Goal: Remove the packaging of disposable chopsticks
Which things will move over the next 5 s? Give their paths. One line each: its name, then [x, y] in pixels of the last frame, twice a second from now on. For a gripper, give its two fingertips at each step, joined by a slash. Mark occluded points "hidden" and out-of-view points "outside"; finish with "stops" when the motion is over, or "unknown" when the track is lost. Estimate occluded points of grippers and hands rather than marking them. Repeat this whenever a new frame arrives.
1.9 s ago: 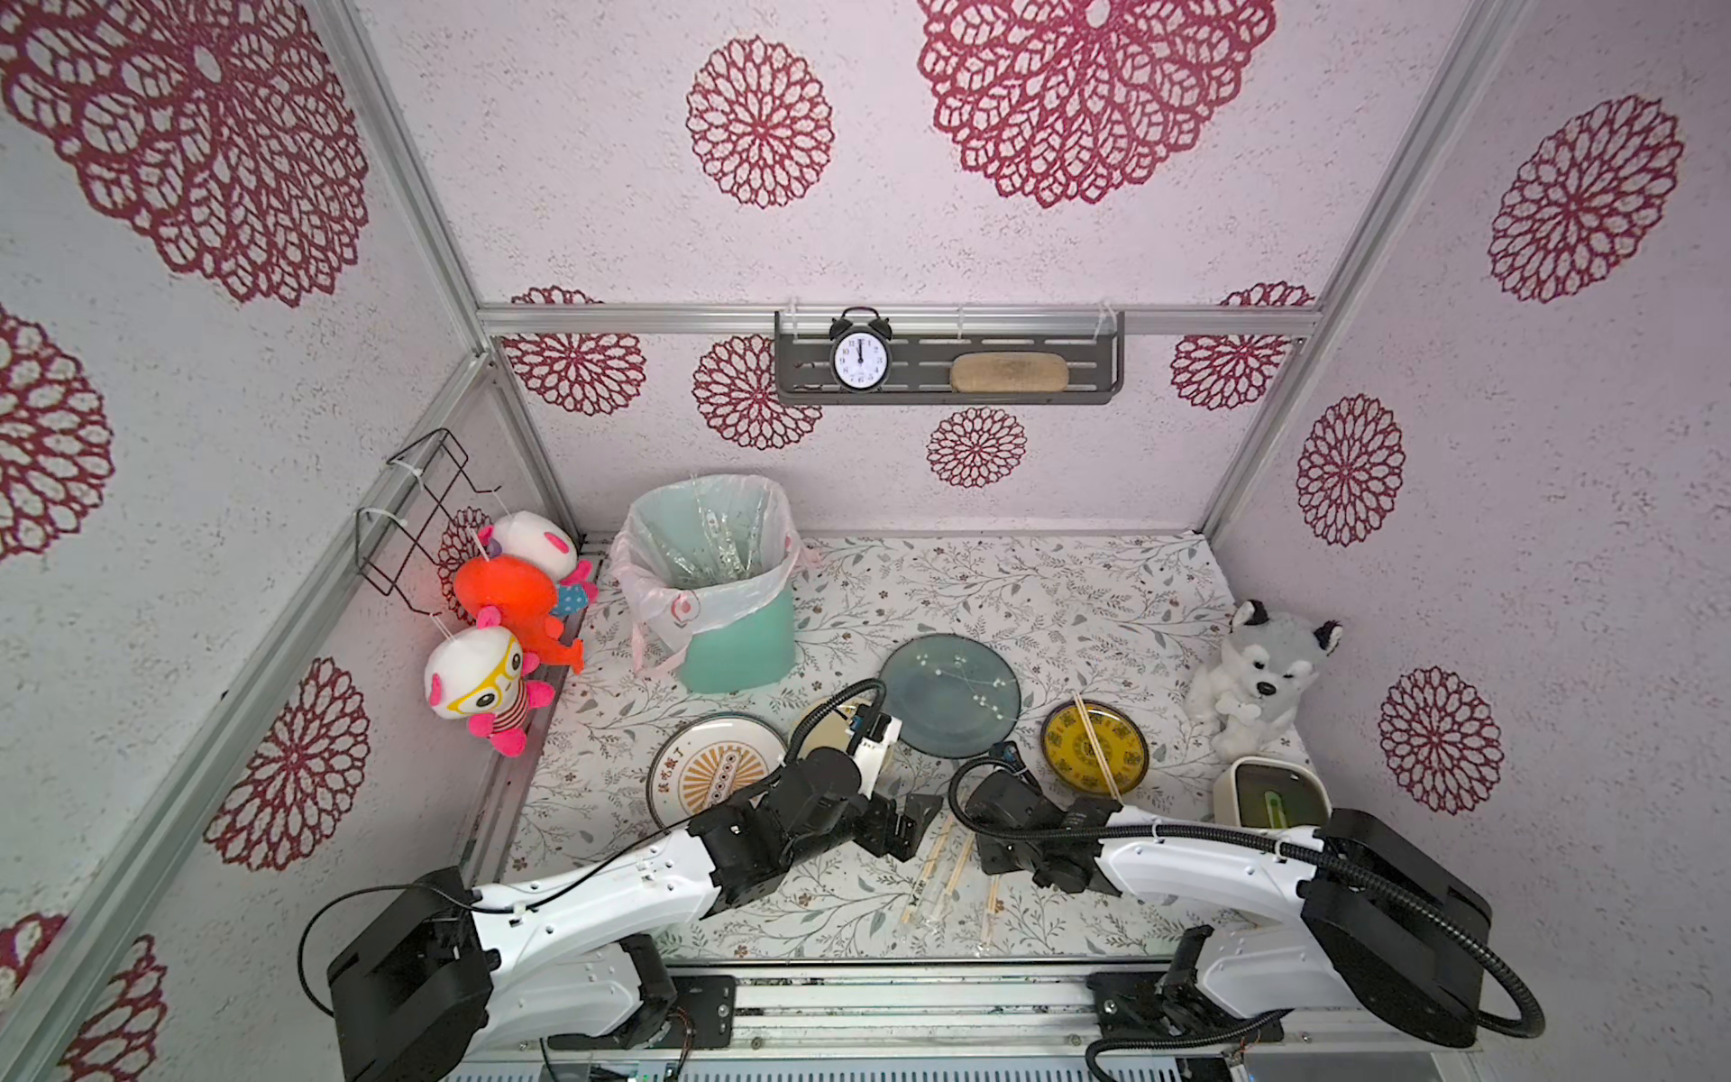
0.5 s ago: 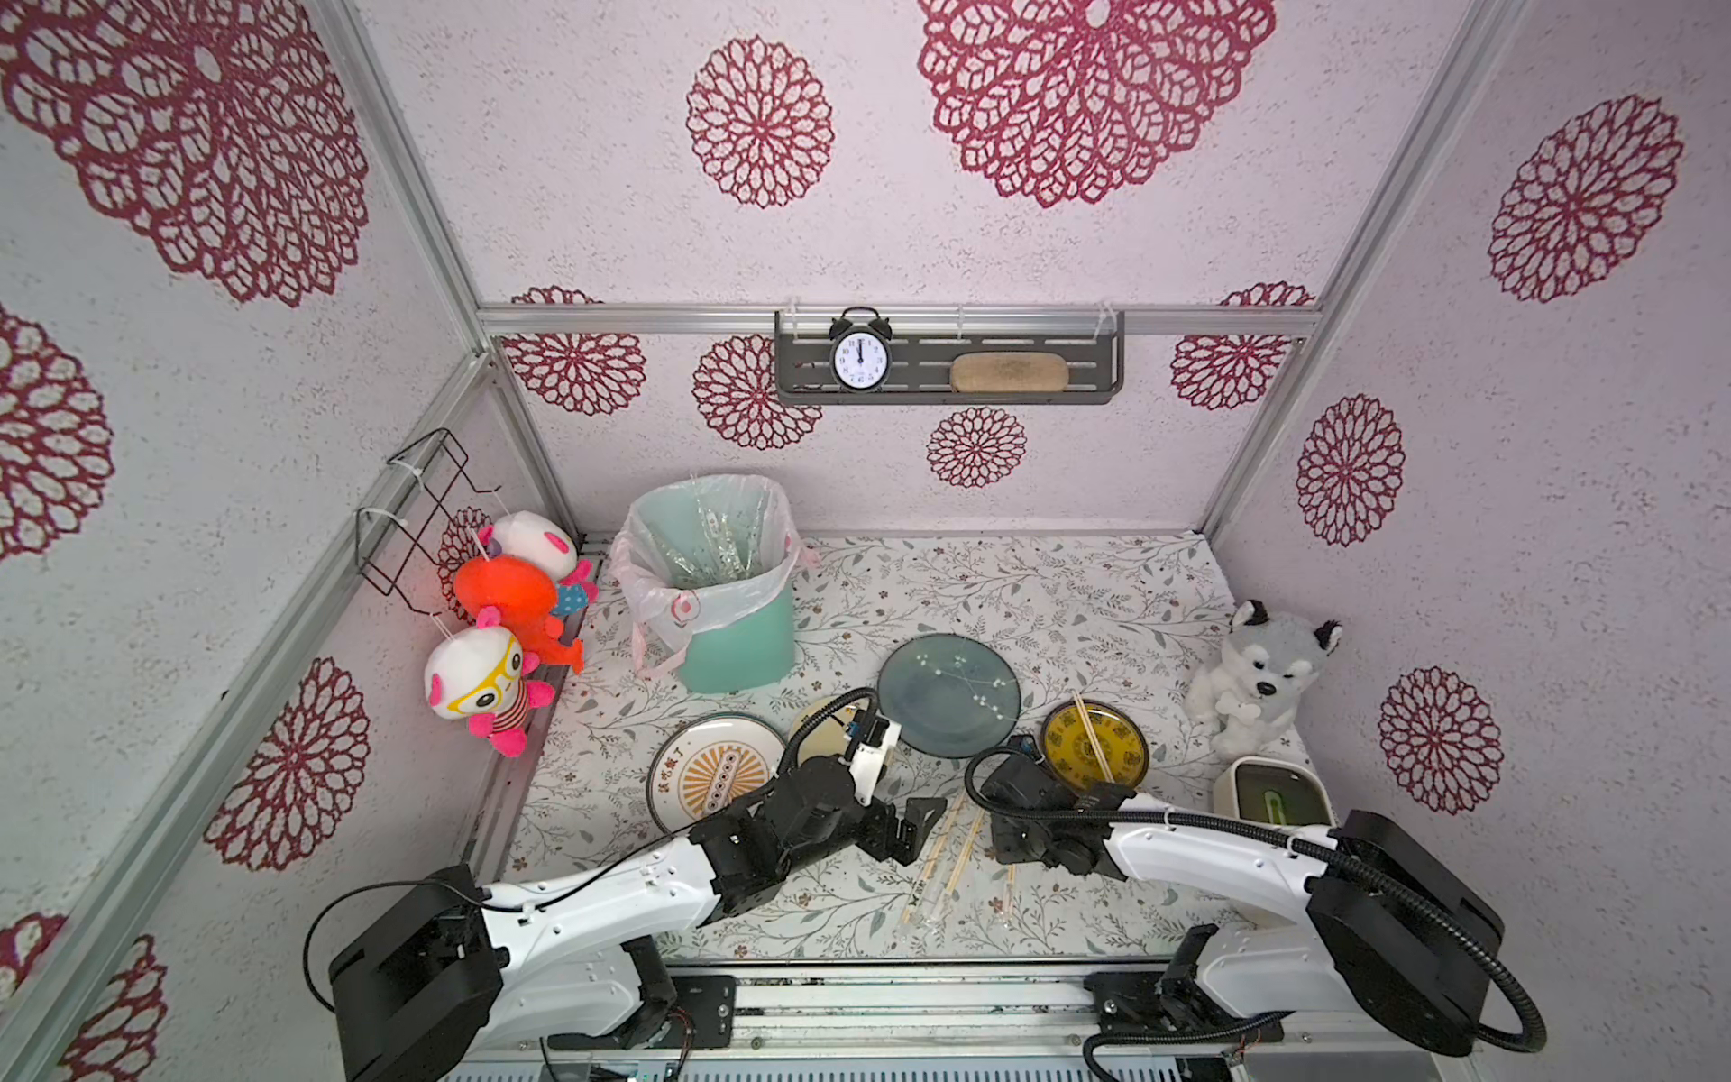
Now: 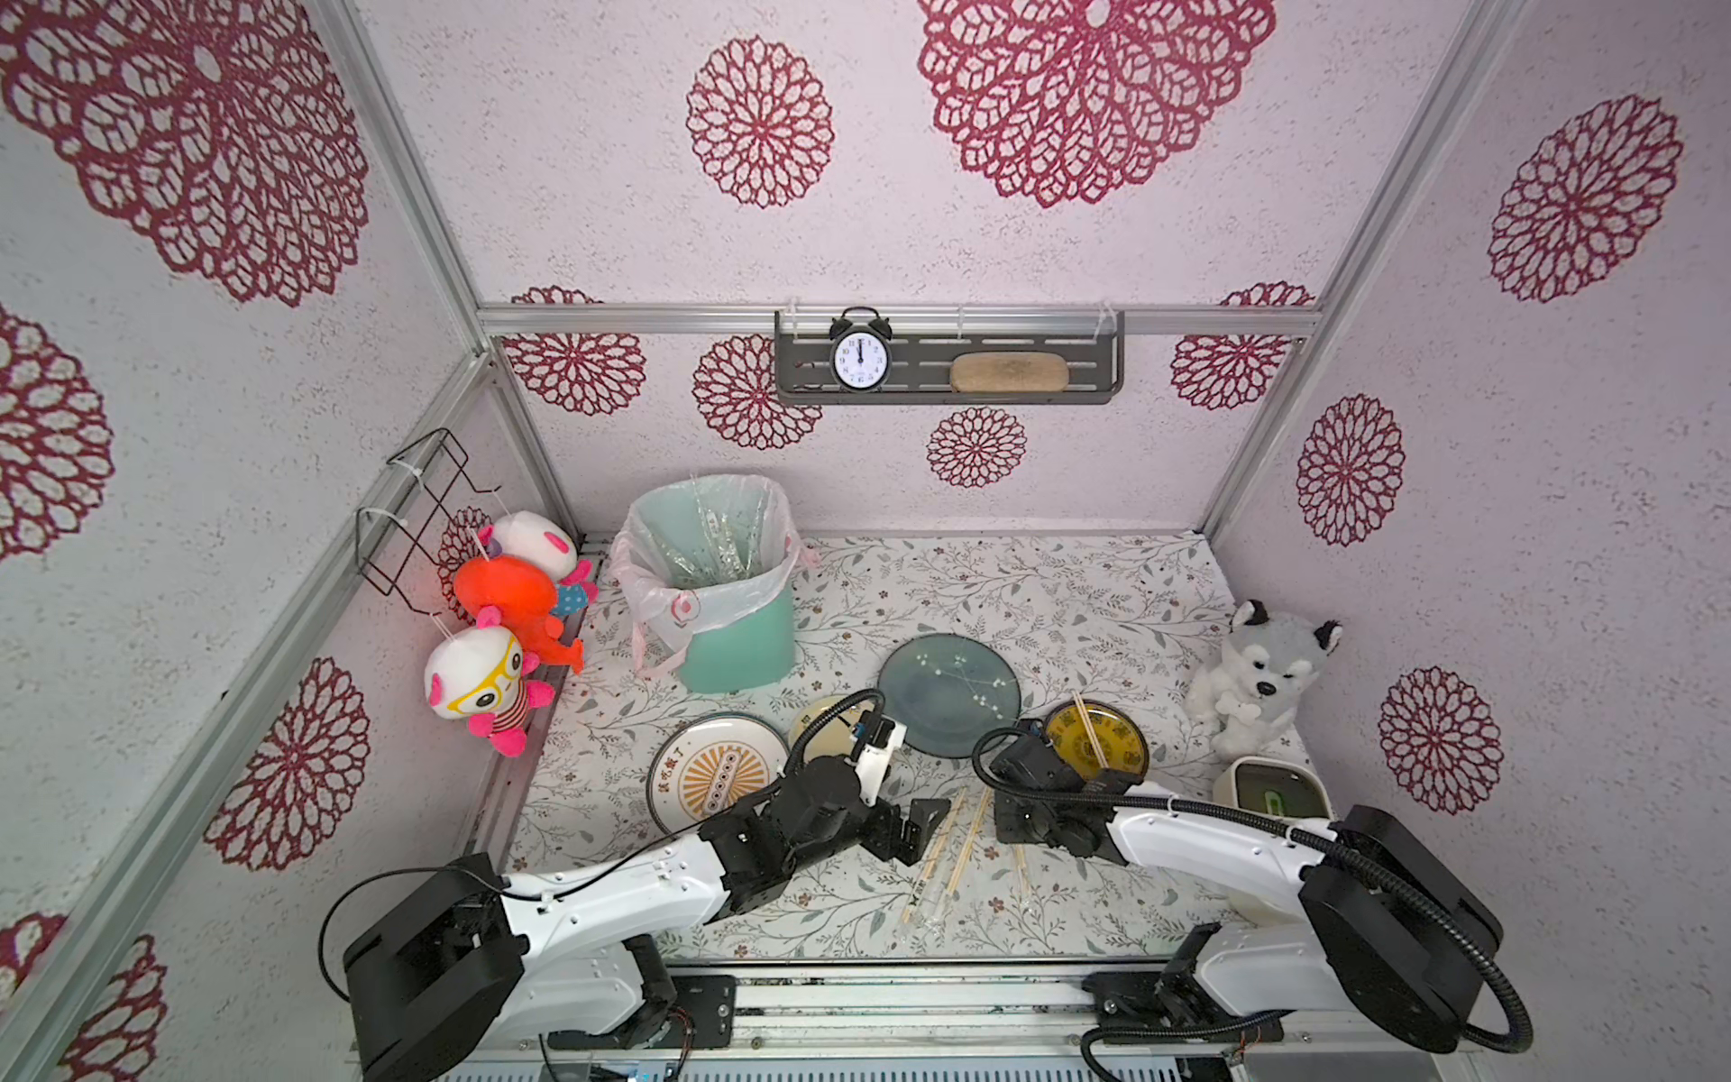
pair of wooden chopsticks: [1014, 857] [1025, 849] [1027, 845] [1008, 842] [947, 842] [941, 832] [937, 824] [939, 819] [923, 774] [930, 761] [937, 747]
clear plastic chopstick wrapper: [1014, 863] [1025, 855] [1028, 851] [1010, 849] [950, 848] [943, 837] [940, 830] [942, 824] [926, 780] [933, 766] [939, 753]
robot's left gripper: [891, 772]/[948, 806] [904, 773]/[961, 806] [920, 758]/[975, 791] [925, 758]/[980, 784] [939, 750]/[989, 771] [847, 746]/[898, 758] [835, 760]/[888, 771] [832, 758]/[885, 771] [862, 726]/[901, 754] [897, 708]/[933, 728] [937, 720]/[950, 727]
robot's right gripper: [1014, 813]/[1017, 813] [1020, 810]/[1021, 810] [1026, 809]/[1028, 809] [1018, 804]/[1019, 804] [1011, 809]/[1013, 808] [917, 799]/[949, 782] [904, 803]/[928, 788] [910, 798]/[914, 795] [914, 780]/[917, 777] [928, 776]/[931, 772] [932, 757]/[935, 754]

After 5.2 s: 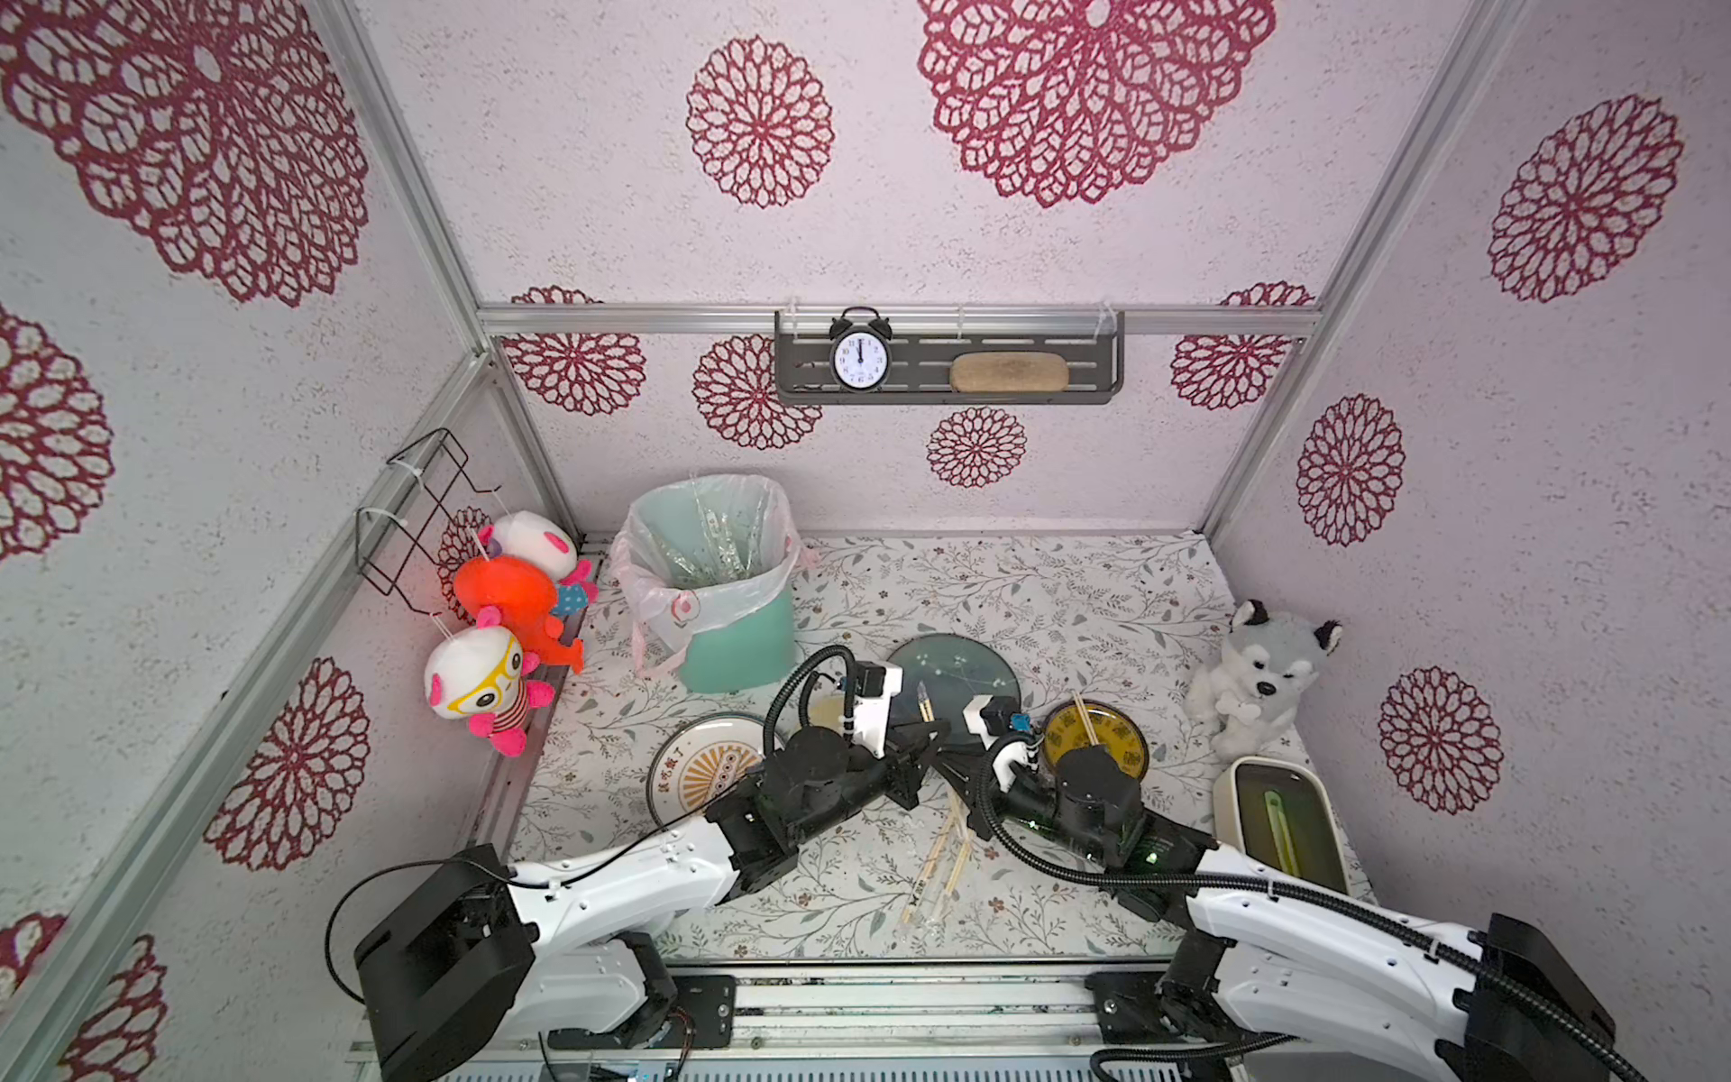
robot's left gripper: [943, 723]/[947, 725] [925, 697]/[927, 699] [941, 750]/[942, 753] [944, 740]/[945, 743] [942, 729]/[943, 732] [928, 697]/[933, 711] [927, 716]/[929, 719] [928, 731]/[930, 735] [925, 773]/[927, 777] [917, 713]/[935, 760] [903, 693]/[921, 724]
robot's right gripper: [928, 755]/[932, 752] [937, 772]/[978, 725] [929, 824]/[937, 771] [916, 811]/[917, 796] [913, 801]/[913, 799] [917, 800]/[917, 798] [919, 806]/[920, 804] [927, 812]/[927, 810] [919, 799]/[919, 797] stops

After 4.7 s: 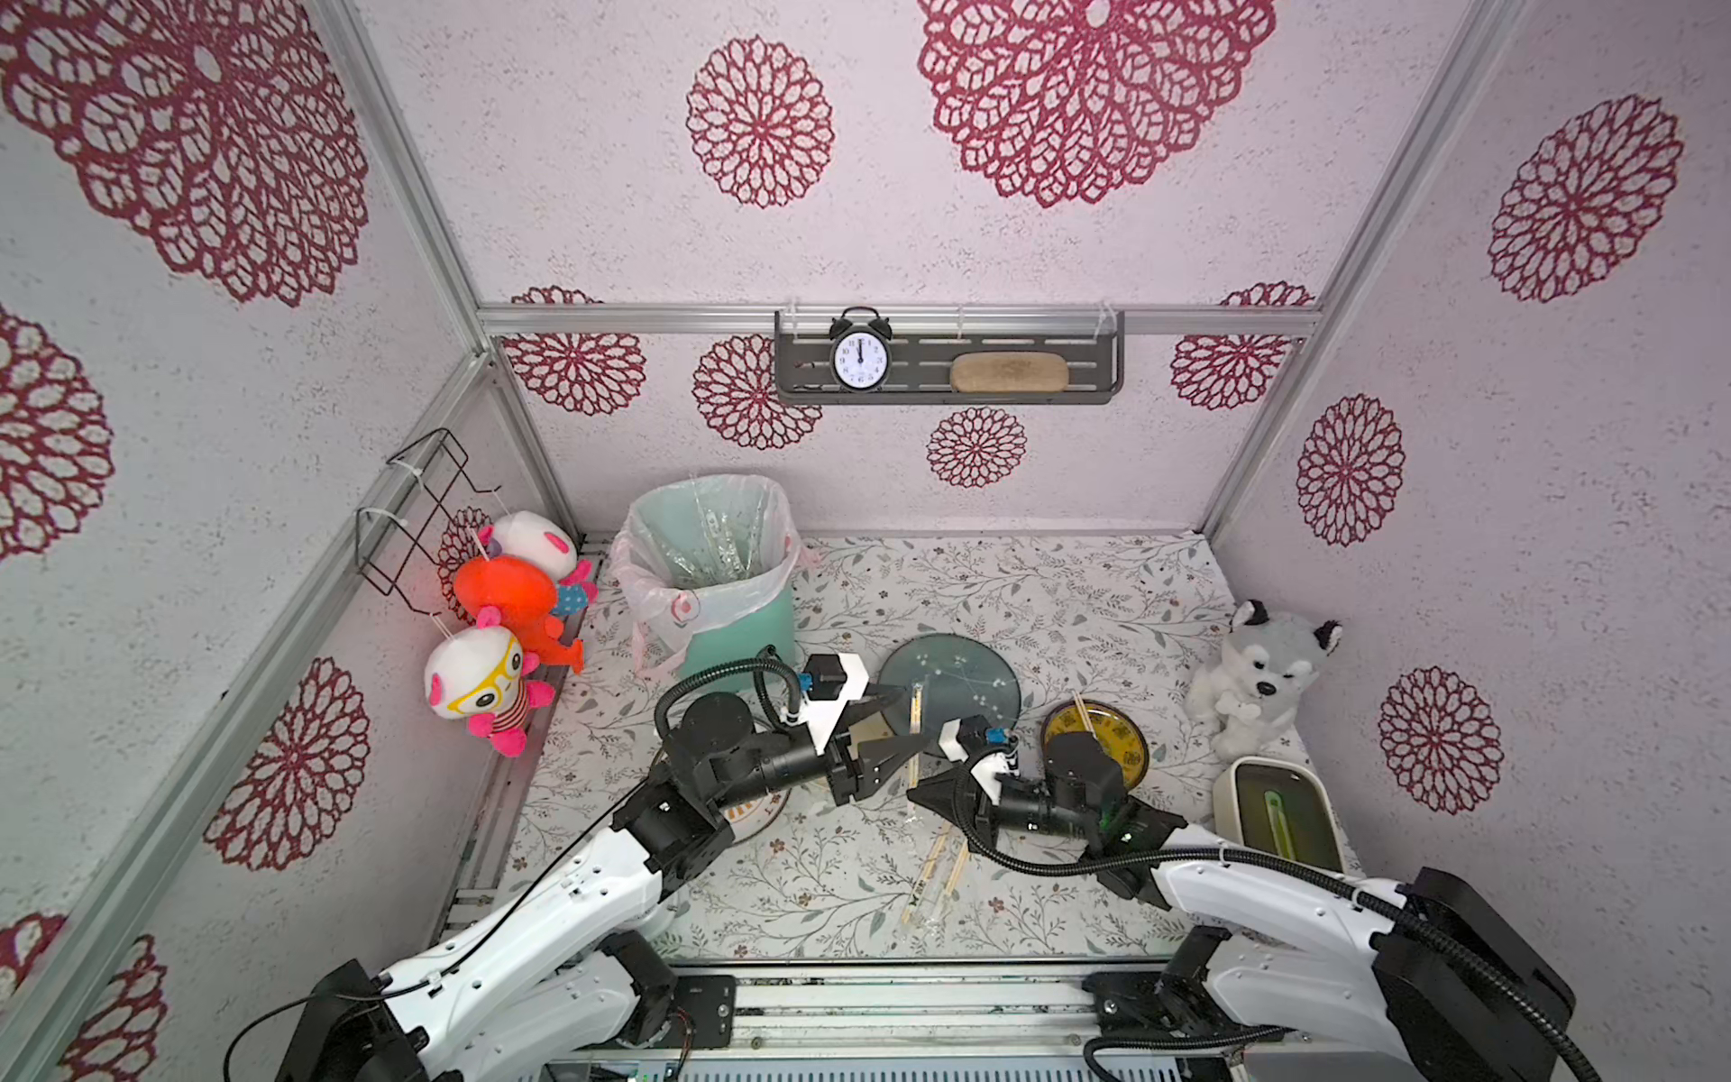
pair of wooden chopsticks: [914, 744] [914, 744] [908, 748] [904, 749] [912, 770] [909, 785] [902, 796] [892, 807] [869, 811] [874, 808] [897, 804]
clear plastic chopstick wrapper: [914, 749] [914, 749] [908, 754] [904, 755] [912, 776] [909, 790] [902, 802] [892, 812] [869, 817] [874, 814] [897, 809]
robot's left gripper: [905, 691]/[927, 735] [913, 705]/[923, 726] [921, 714]/[931, 737] [920, 721]/[921, 723] [919, 741]/[921, 744] [916, 762]/[918, 765] [911, 793]/[913, 797] [897, 803]/[899, 806] [886, 797]/[887, 800] [880, 781]/[894, 812] [901, 771]/[904, 781]
robot's right gripper: [908, 793]/[908, 791] [908, 793]/[909, 791] [903, 794]/[904, 792] [903, 793]/[904, 791] [916, 807]/[917, 806] [899, 803]/[904, 789] [891, 826]/[902, 791] [870, 846]/[884, 793] [862, 835]/[865, 821] [873, 840]/[873, 837] [888, 833]/[888, 830]

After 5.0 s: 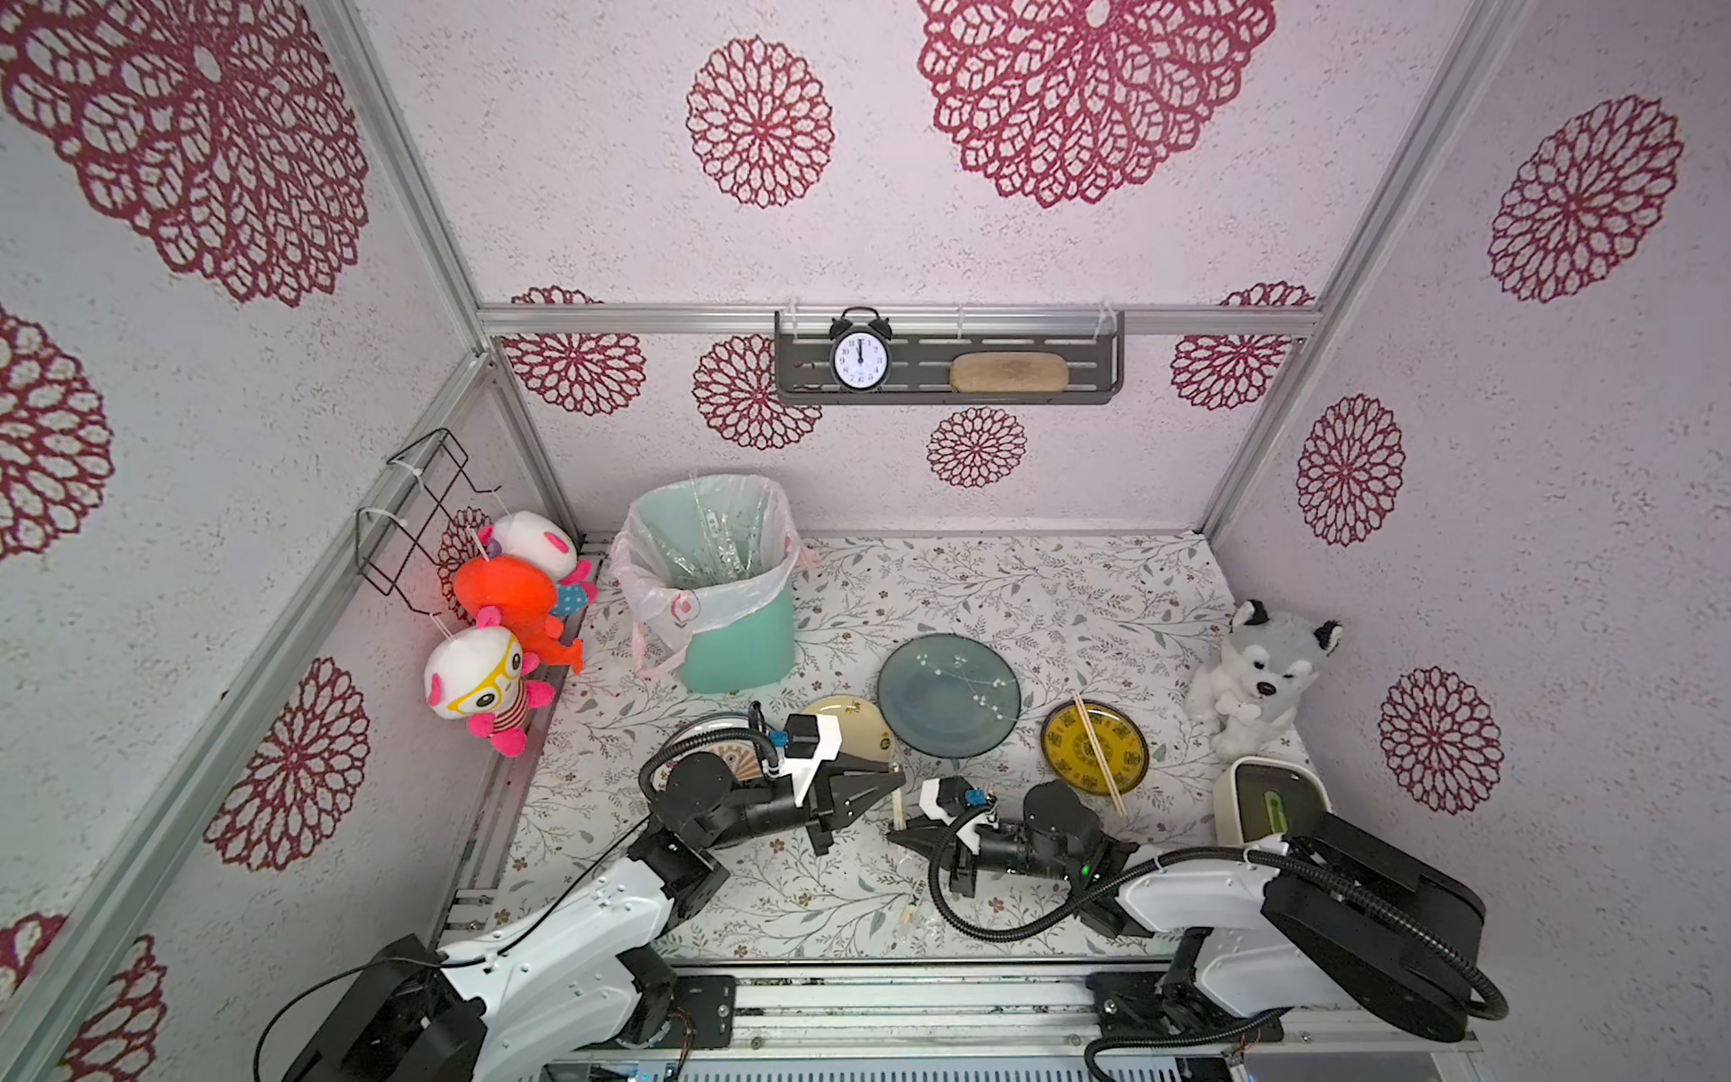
pair of wooden chopsticks: [898, 803] [912, 803] [929, 804] [939, 805] [944, 801] [948, 790] [953, 782] [955, 782] [958, 781] [960, 780] [955, 795]
clear plastic chopstick wrapper: [898, 809] [912, 809] [929, 809] [939, 811] stops
robot's left gripper: [902, 772]/[904, 781] [916, 784]/[917, 787] [938, 788]/[939, 791] [944, 792]/[945, 797] [949, 794]/[951, 798] [943, 812]/[946, 823] [926, 753]/[939, 804] [951, 750]/[957, 791] [966, 759]/[968, 770] [971, 764]/[971, 768] [965, 781]/[966, 784]
robot's right gripper: [889, 833]/[890, 830] [902, 832]/[902, 829] [919, 833]/[920, 830] [931, 838]/[932, 835] [933, 833]/[933, 830] [935, 814]/[936, 811] [932, 795]/[933, 792] [933, 793]/[934, 790] [933, 795]/[933, 792] [930, 799]/[931, 796] [936, 815]/[937, 812]

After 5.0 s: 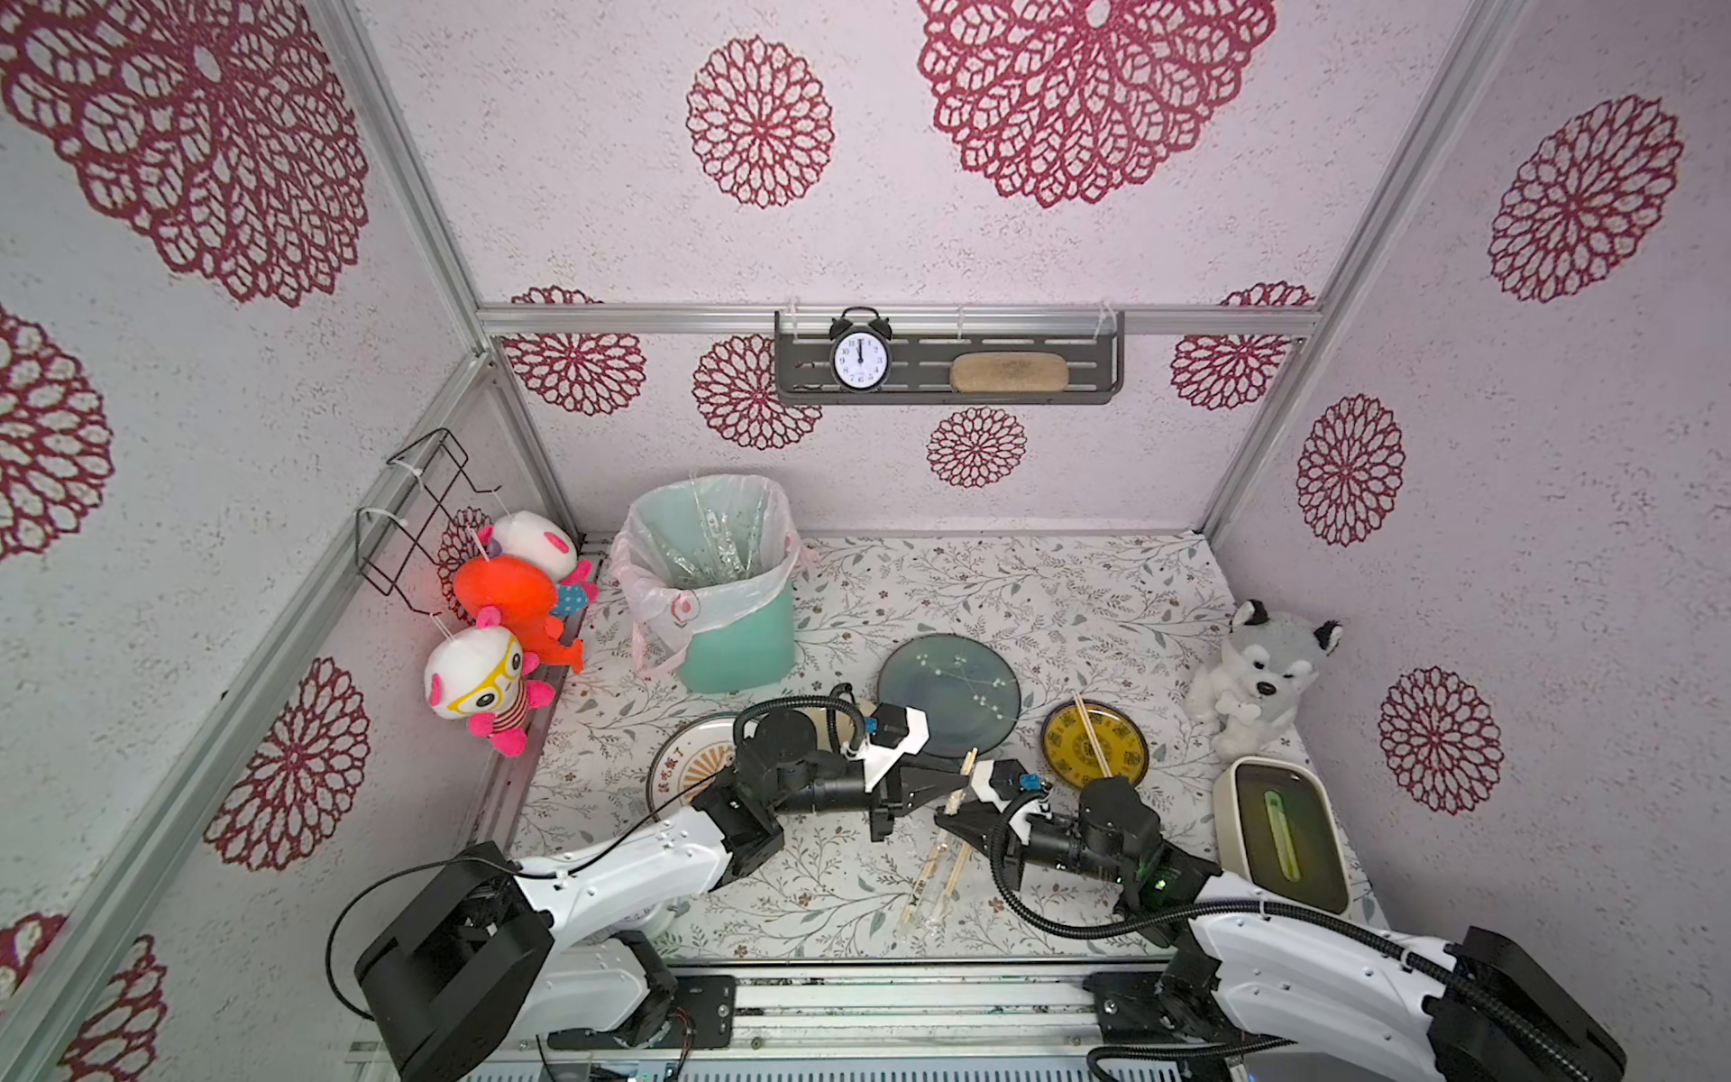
robot's left gripper: [965, 781]/[966, 784] [956, 792]/[957, 795] [955, 798]/[957, 803] [953, 811]/[954, 814] [950, 811]/[958, 836] [963, 788]/[970, 821] [967, 796]/[967, 799] [949, 798]/[949, 801] [943, 815]/[943, 818] stops
robot's right gripper: [936, 815]/[937, 812] [937, 826]/[938, 823] [938, 831]/[939, 829] [936, 823]/[937, 821] [936, 821]/[937, 818] [933, 805]/[934, 802] [935, 811]/[935, 808] [941, 818]/[969, 748] [934, 787]/[943, 758] [932, 784]/[932, 782] [942, 771]/[942, 769]

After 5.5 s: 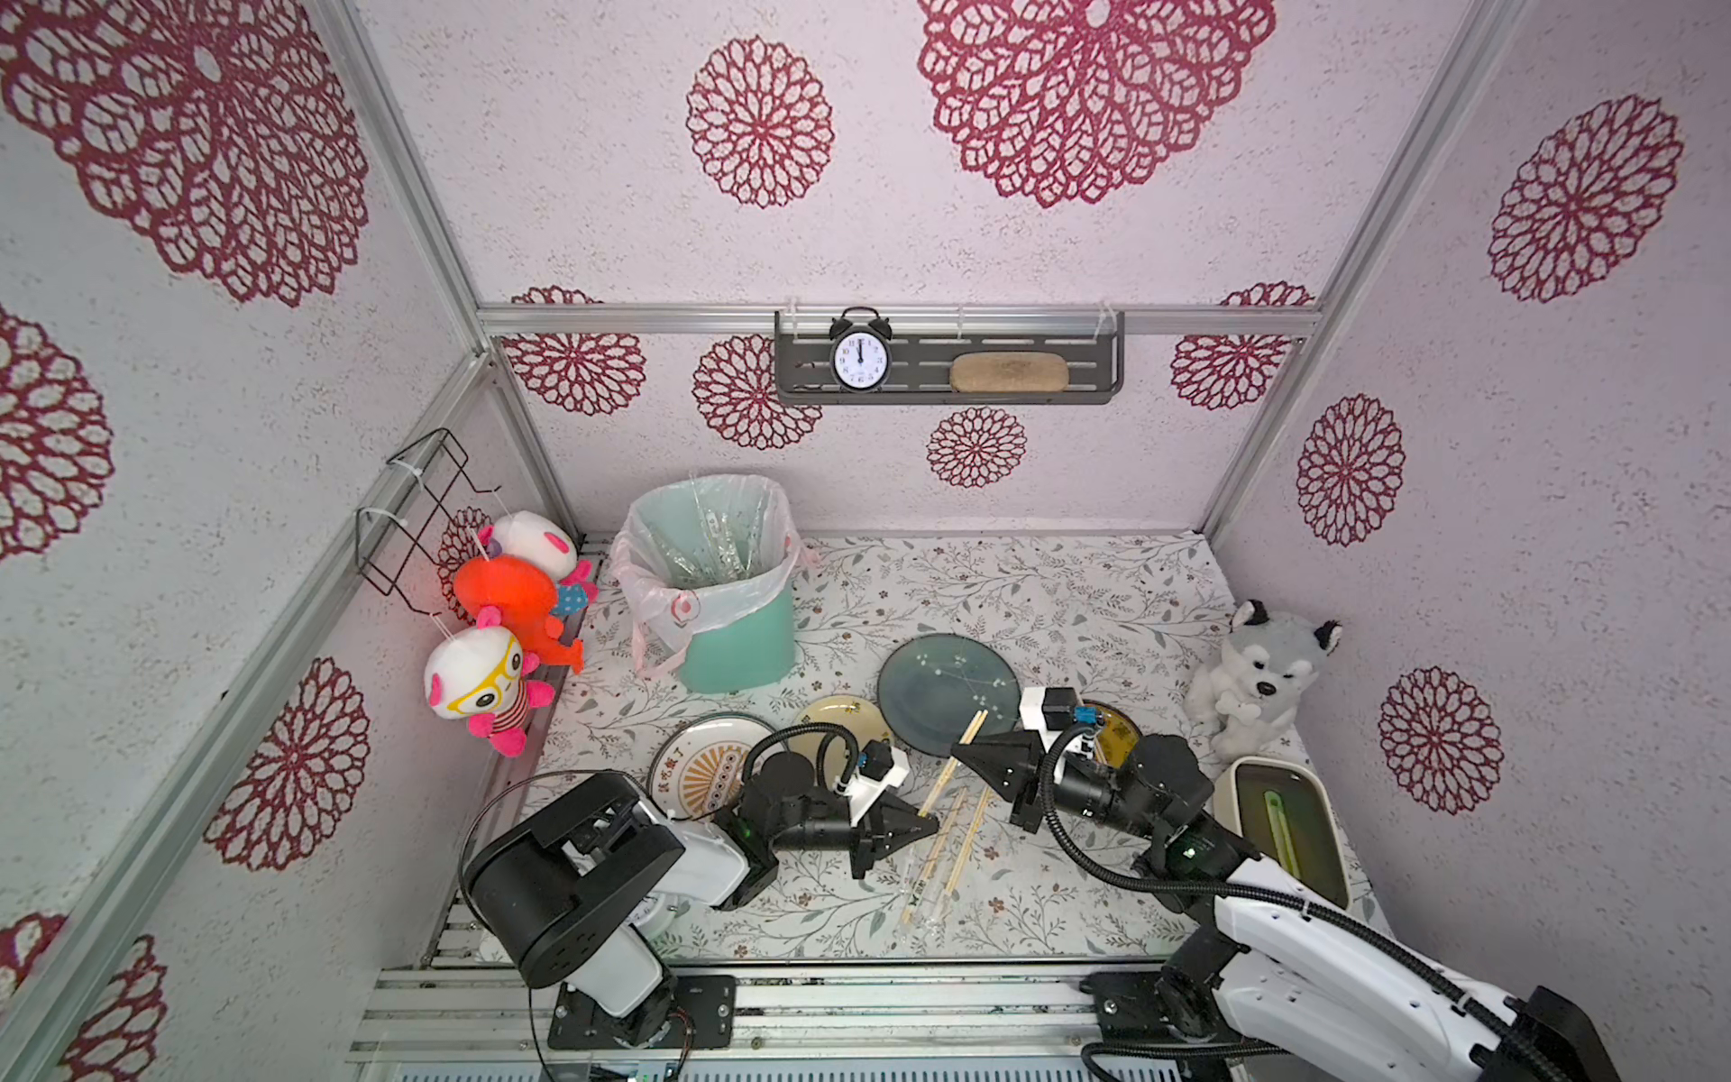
pair of wooden chopsticks: [949, 766] [956, 761] [973, 732] [971, 737] [972, 741] [971, 741] [973, 739] [982, 724] [1012, 656] [998, 700] [981, 715]
clear plastic chopstick wrapper: [933, 795] [935, 793] [918, 788] [918, 795] [922, 797] [922, 798] [924, 794] [924, 790] [895, 789] [857, 683] [855, 684]
robot's left gripper: [935, 828]/[936, 830] [936, 824]/[936, 827] [921, 828]/[927, 847] [890, 776]/[911, 818] [888, 738]/[926, 801] [920, 793]/[930, 819] [920, 772]/[938, 811] [931, 797]/[932, 797] [893, 816]/[894, 817] [862, 697]/[863, 697] [847, 701]/[848, 701]
robot's right gripper: [953, 744]/[954, 742] [956, 742]/[957, 740] [981, 717]/[982, 714] [982, 721]/[983, 718] [979, 722]/[980, 720] [976, 723]/[977, 721] [976, 724]/[977, 722] [983, 714]/[984, 712] [1024, 611]/[1025, 609] [987, 651]/[989, 650] [961, 686]/[963, 685]

